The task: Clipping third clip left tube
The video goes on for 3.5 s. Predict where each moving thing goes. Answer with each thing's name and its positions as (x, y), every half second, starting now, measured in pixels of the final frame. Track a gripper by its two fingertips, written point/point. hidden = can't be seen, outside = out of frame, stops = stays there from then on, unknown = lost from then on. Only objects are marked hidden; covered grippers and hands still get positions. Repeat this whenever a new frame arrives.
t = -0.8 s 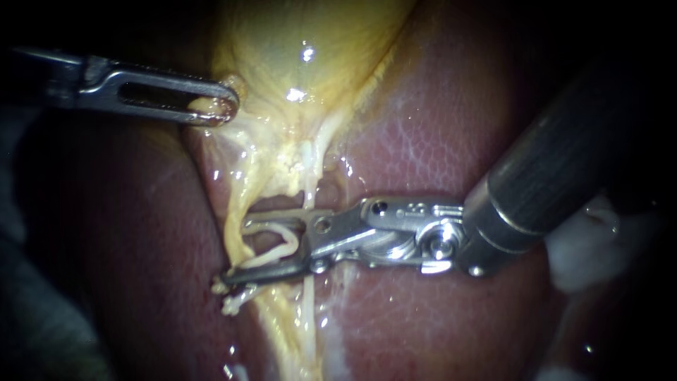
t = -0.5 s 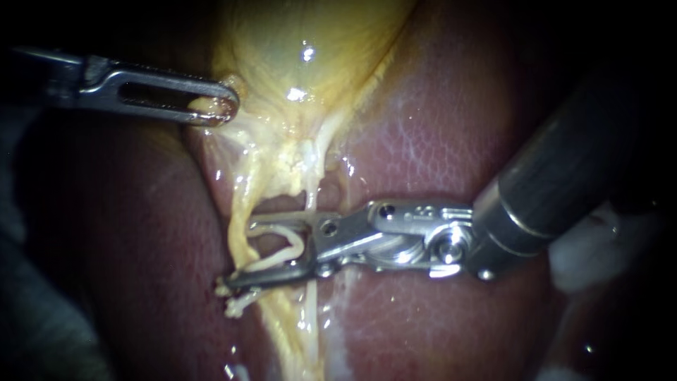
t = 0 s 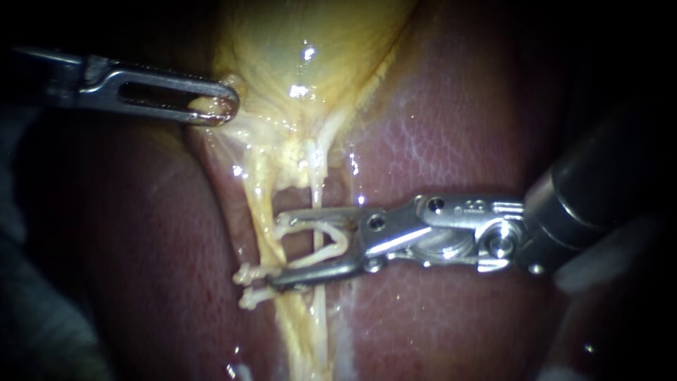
white surgical clip: (312, 242) (334, 235) (323, 235) (312, 237) (270, 250) (266, 239) (266, 228) (269, 219)
right gripper: (278, 218)/(270, 283) (301, 212)/(295, 269) (290, 214)/(289, 265) (270, 218)/(272, 270) (233, 232)/(237, 280) (227, 221)/(232, 269) (225, 214)/(228, 250) (227, 215)/(226, 226)

